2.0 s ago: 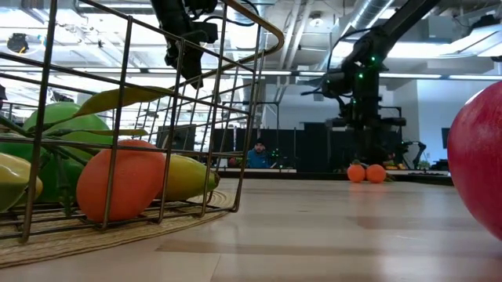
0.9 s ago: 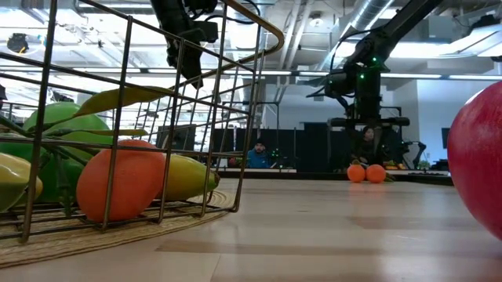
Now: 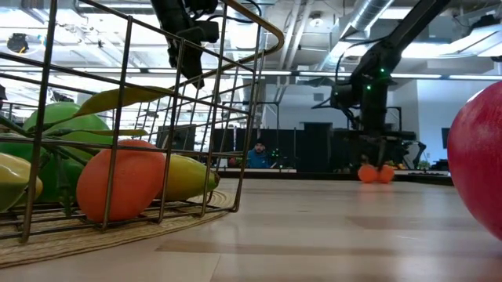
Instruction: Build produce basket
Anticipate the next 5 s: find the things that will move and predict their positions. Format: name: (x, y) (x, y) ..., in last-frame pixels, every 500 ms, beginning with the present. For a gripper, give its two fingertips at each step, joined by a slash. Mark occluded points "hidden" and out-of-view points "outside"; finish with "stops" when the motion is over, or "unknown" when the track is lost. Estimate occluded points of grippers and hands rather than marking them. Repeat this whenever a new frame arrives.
robot's left gripper: (199, 88)/(201, 87) (199, 88)/(201, 87) (199, 88)/(201, 87) (199, 88)/(201, 87) (200, 88)/(202, 86) (200, 88)/(202, 85) (200, 88)/(202, 85) (200, 88)/(203, 85) (203, 87)/(205, 84) (203, 87)/(205, 84) (211, 83)/(215, 80)
robot's right gripper: (356, 165)/(376, 166) (354, 164)/(373, 166) (361, 164)/(365, 164) (359, 165)/(360, 165) (359, 166)/(367, 167) (321, 115)/(321, 115) (354, 96)/(354, 96) (365, 124)/(365, 124) (349, 111)/(349, 111) (346, 66)/(346, 66) (337, 97)/(337, 97)

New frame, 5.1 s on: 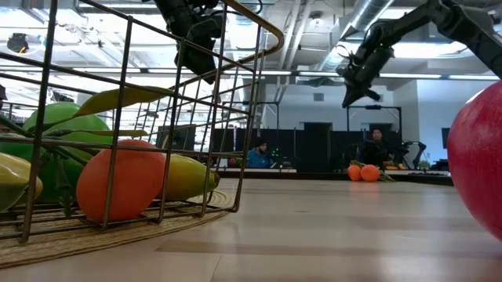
robot's left gripper: (211, 83)/(215, 80) (209, 84)/(214, 82) (209, 84)/(213, 82) (199, 88)/(203, 86) (197, 89)/(200, 87) (197, 89)/(201, 87) (197, 89)/(200, 87) (194, 90)/(197, 88) stops
robot's right gripper: (338, 101)/(338, 101) (351, 108)/(351, 108) (304, 92)/(304, 92) (310, 104)/(310, 104) (348, 83)/(348, 83) (340, 128)/(340, 128) (362, 153)/(362, 153) (363, 167)/(363, 167) (353, 147)/(353, 147) (360, 166)/(360, 166) (337, 171)/(337, 171)

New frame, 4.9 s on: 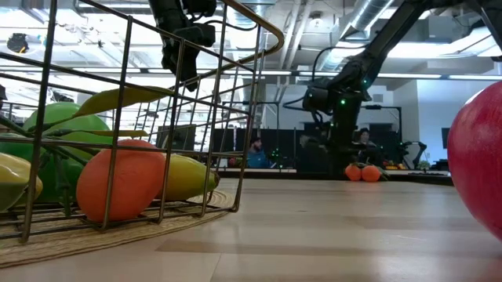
pair of tangerines with leaves: (364, 172) (364, 172) (364, 172) (336, 172) (331, 172) (331, 172) (331, 172) (332, 172) (330, 172) (327, 172) (308, 107)
robot's right gripper: (333, 173)/(333, 173) (364, 154)/(364, 154) (379, 160)/(379, 160) (352, 173)/(352, 173) (337, 170)/(337, 170) (338, 160)/(345, 160) (330, 159)/(346, 158) (338, 165)/(354, 164) (335, 167)/(347, 167) (336, 165)/(337, 166) (309, 123)/(309, 123)

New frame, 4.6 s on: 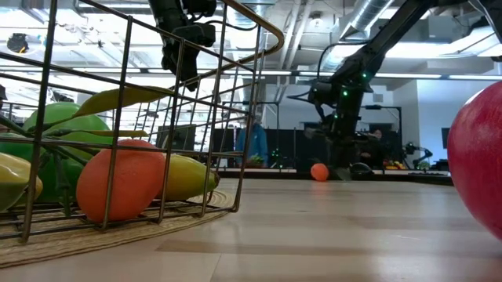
pair of tangerines with leaves: (326, 172) (303, 91) (292, 27) (296, 3) hidden hidden hidden (260, 1) (238, 0) (217, 0) (184, 6)
robot's left gripper: (192, 91)/(195, 88) (190, 91)/(192, 88) (191, 91)/(194, 88) (196, 71)/(197, 64) outside outside outside outside outside outside outside
robot's right gripper: (334, 164)/(334, 164) (307, 105)/(307, 105) (311, 17)/(311, 18) outside outside outside outside outside outside outside outside

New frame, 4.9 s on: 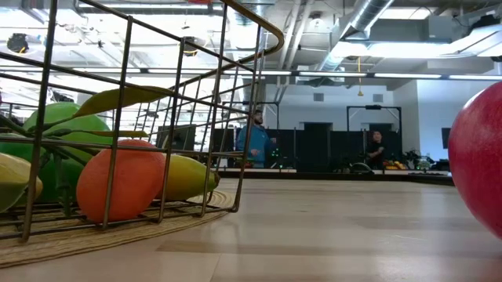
pair of tangerines with leaves: (199, 0) (122, 31) (45, 61) (48, 115) (49, 125) stops
robot's left gripper: outside (105, 5)/outside (82, 79)/(77, 73) (115, 93)/(108, 67) outside (197, 7)/outside (184, 16)/(181, 10) stops

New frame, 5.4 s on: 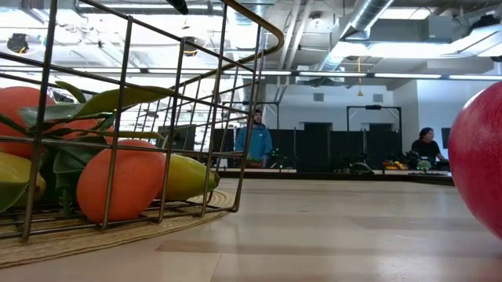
large round red fruit: (483, 158) (483, 158) (483, 158) (482, 157) (482, 155) (480, 156) (469, 157) (478, 154) (484, 153) (485, 156) (485, 157)
robot's right gripper: outside outside outside outside outside outside outside (454, 15)/(455, 15) outside outside outside

